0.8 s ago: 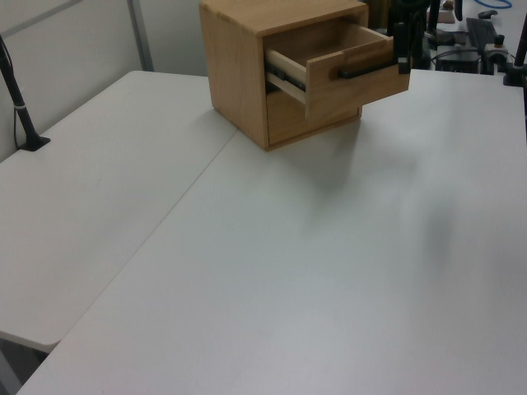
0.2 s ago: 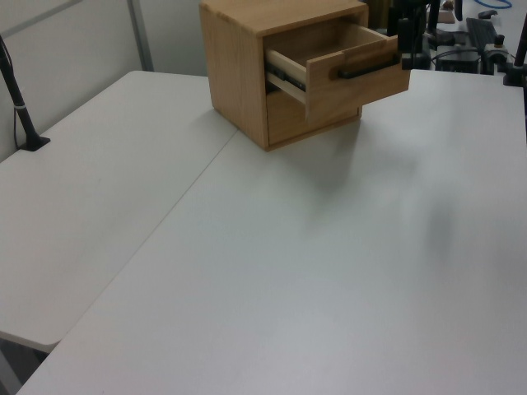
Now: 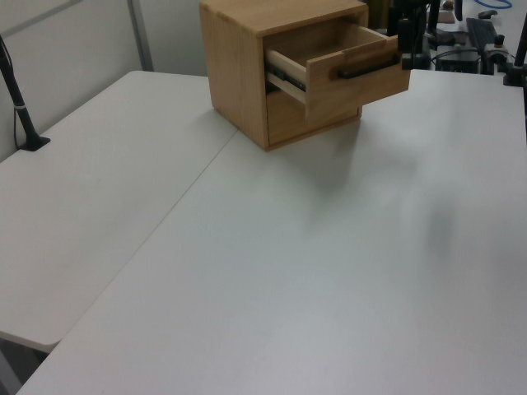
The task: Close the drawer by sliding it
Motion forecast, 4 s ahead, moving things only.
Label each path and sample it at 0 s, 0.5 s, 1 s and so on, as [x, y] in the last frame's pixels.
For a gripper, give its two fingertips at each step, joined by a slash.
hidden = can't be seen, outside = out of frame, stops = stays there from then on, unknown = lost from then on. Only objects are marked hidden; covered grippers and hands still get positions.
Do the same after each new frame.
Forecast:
wooden drawer with black handle: [339, 67] [339, 67] [339, 67] [328, 60] [313, 52] [304, 47] [297, 44] stops
black robot gripper: [407, 69]/[408, 67] [408, 67]/[410, 65] [382, 71]/[386, 70] [364, 69]/[367, 69] [346, 65]/[350, 64] [333, 59]/[336, 58] [328, 53]/[331, 52] [350, 46]/[353, 45] [375, 45]/[378, 44]

